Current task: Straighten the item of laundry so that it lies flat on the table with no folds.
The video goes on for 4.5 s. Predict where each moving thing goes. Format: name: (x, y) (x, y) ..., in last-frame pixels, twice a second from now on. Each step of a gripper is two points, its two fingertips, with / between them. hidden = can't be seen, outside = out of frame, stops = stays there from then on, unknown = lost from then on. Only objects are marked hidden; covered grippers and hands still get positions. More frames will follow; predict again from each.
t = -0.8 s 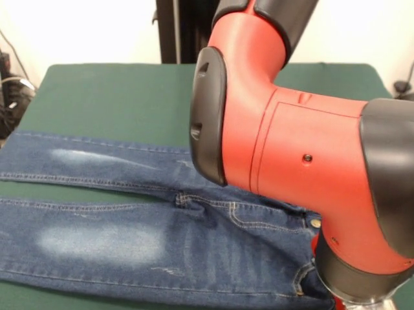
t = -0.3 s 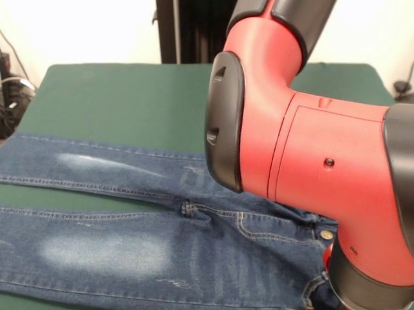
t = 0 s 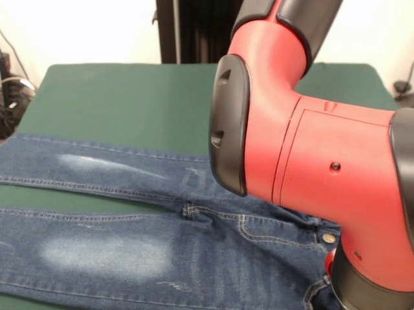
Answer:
red robot gripper with black fingers: (338, 305)/(342, 309) (340, 307)/(344, 309) (353, 307)/(357, 309) (351, 295)/(373, 309) (365, 290)/(390, 309) (378, 272)/(405, 308) (374, 231)/(398, 278) (353, 195)/(376, 239) (307, 178)/(329, 218) (266, 174)/(284, 212)

